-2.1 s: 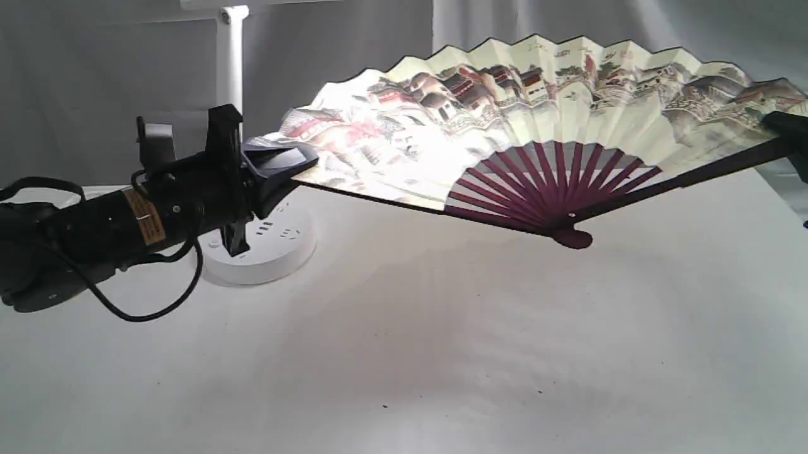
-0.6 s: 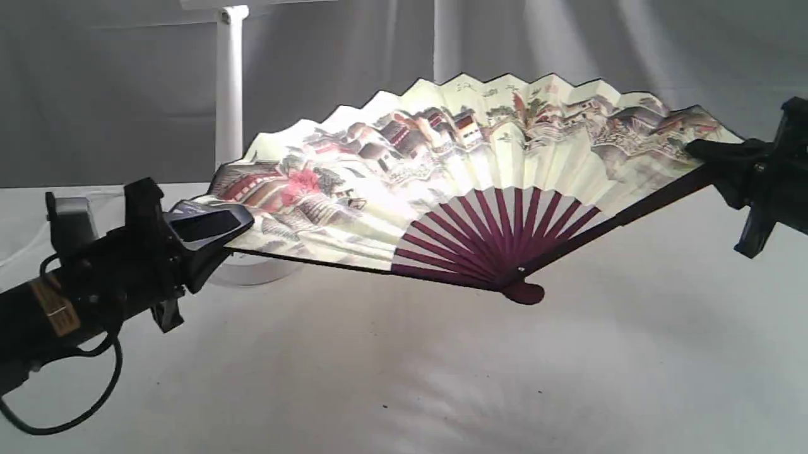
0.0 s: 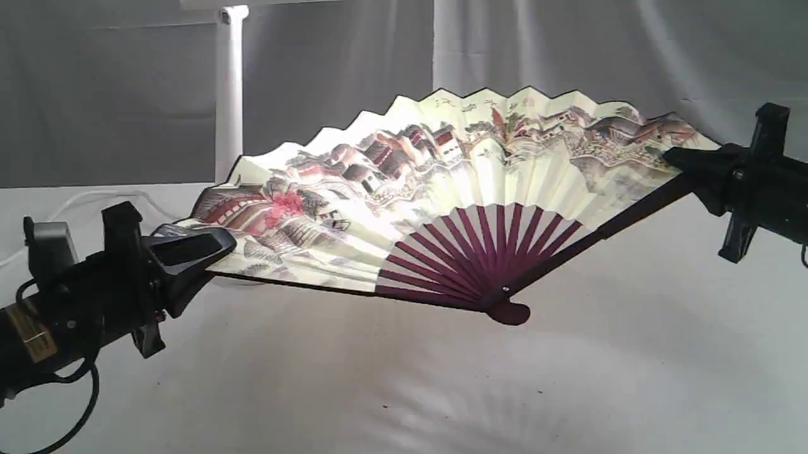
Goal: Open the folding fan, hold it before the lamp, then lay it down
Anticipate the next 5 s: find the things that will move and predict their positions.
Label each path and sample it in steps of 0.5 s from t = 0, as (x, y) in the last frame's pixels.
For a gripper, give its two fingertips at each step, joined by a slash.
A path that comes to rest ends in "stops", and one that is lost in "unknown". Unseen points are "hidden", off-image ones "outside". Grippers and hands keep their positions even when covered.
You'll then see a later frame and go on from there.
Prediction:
painted folding fan: (458, 198) (454, 209) (454, 232) (453, 254) (452, 276) (455, 281) (457, 286) (458, 290) (453, 291) (454, 300) (456, 317)
robot's left gripper: (232, 241)/(232, 240) (230, 258)/(230, 257) (230, 264)/(230, 262) (225, 292)/(225, 291) (233, 322)/(233, 321) (246, 354)/(246, 352) (244, 351)/(245, 348) (237, 354)/(238, 350) (221, 365)/(223, 358) (217, 374)/(224, 355) (209, 388)/(228, 339)
robot's right gripper: (668, 155)/(667, 157) (664, 160)/(663, 163) (662, 173)/(662, 175) (658, 199)/(657, 201) (655, 222)/(655, 224) (649, 262)/(649, 264) (650, 264)/(650, 266) (668, 268)/(667, 271) (666, 271)/(666, 274) (671, 256)/(666, 286) (674, 240)/(665, 304)

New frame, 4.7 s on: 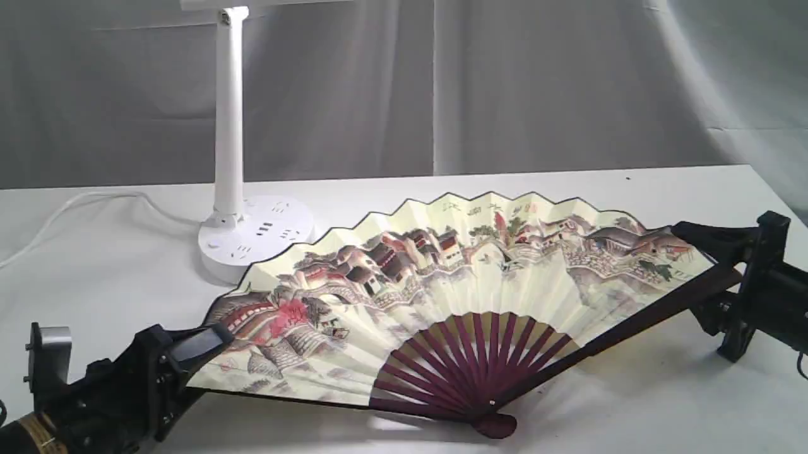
painted folding fan: (458, 309) (454, 323) (453, 322) (451, 320) (451, 327) stops
robot's left gripper: (212, 383)/(227, 346) (204, 385)/(223, 335) (180, 376)/(203, 325) (151, 319)/(187, 284) (140, 299)/(193, 289) (104, 282)/(170, 284) (84, 231)/(102, 234) (15, 249)/(15, 249) outside outside outside
robot's right gripper: (673, 248)/(666, 294) (675, 238)/(665, 306) (663, 247)/(666, 315) (671, 248)/(698, 279) (695, 277)/(757, 274) (763, 222)/outside (733, 158)/(781, 145) (789, 170)/(789, 170) outside outside outside

